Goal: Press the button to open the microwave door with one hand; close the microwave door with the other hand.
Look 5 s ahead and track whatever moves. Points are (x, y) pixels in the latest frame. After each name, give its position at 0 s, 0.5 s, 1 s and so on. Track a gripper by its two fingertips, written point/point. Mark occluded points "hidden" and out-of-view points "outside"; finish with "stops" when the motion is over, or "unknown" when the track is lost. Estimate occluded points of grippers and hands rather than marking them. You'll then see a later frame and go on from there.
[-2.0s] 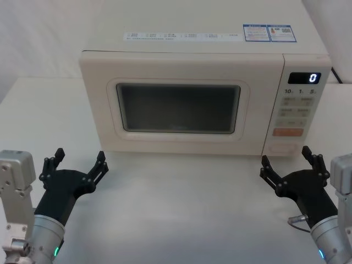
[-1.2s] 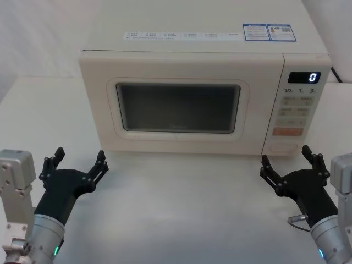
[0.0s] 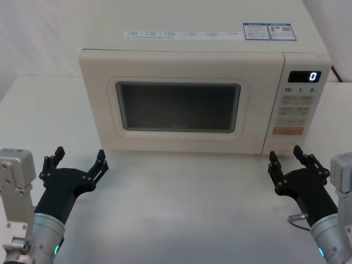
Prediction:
right gripper: (273, 152)/(297, 147) (283, 151)/(289, 150) (285, 153)/(290, 152) (288, 157)/(293, 156) (287, 157)/(291, 156) (287, 153)/(291, 152) (288, 149)/(292, 148) (287, 146)/(291, 146) (284, 144)/(289, 143) (283, 143)/(287, 143) (282, 142)/(286, 142)

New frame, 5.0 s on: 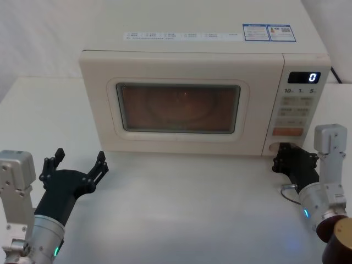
cream microwave door: (181, 102) (171, 146) (113, 164) stops
right gripper: (282, 142)/(286, 142) (283, 143)/(288, 142) (291, 144)/(296, 143) (297, 150)/(301, 149) (303, 153)/(309, 152) (303, 152)/(322, 149) (299, 156)/(334, 150) (295, 157)/(334, 151) stops

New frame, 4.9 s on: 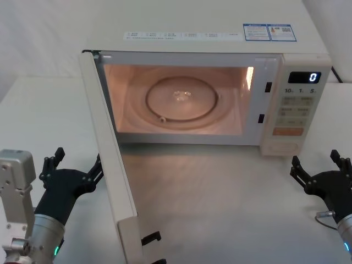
left gripper: (61, 149)/(101, 152) (61, 149)/(101, 152) (61, 149)/(101, 152) (62, 149)/(100, 152) (69, 149)/(93, 151) (77, 151)/(84, 151) (78, 151)/(83, 152) (78, 151)/(82, 152) (79, 150)/(84, 151) (85, 144)/(89, 145) (88, 139)/(93, 141)

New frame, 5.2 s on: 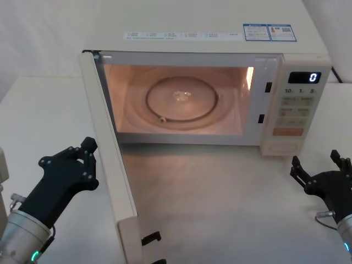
cream microwave door: (111, 163) (117, 163) (129, 164) (132, 164) (134, 164) (135, 163) (135, 163) (135, 163) (148, 155) (165, 144) (177, 130)
left gripper: (89, 138)/(93, 140) (95, 137)/(100, 139) (103, 137)/(107, 138) (104, 135)/(109, 137) (100, 130)/(105, 133) (97, 125)/(102, 128) (97, 120)/(103, 122) (98, 115)/(103, 117) (115, 110)/(120, 111) (137, 104)/(142, 106) (157, 94)/(163, 97)

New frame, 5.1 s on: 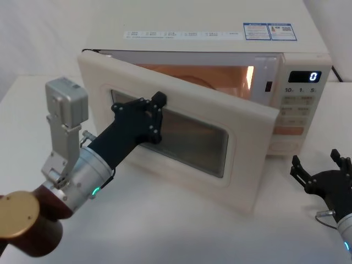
cream microwave door: (178, 128) (180, 117) (181, 110) (181, 106) (181, 105) stops
left gripper: (159, 92)/(165, 95) (168, 84)/(173, 86) (170, 79)/(175, 81) (171, 77)/(175, 79) (171, 76)/(176, 78) (172, 75)/(176, 77) (171, 76)/(175, 77) (171, 77)/(175, 79) (161, 98)/(167, 101) (135, 111)/(152, 117) (112, 121)/(145, 132)

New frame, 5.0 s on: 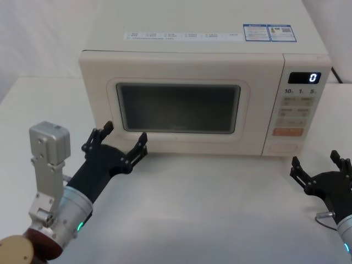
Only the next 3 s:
left gripper: (110, 122)/(145, 133) (106, 130)/(142, 141) (103, 138)/(139, 148) stops

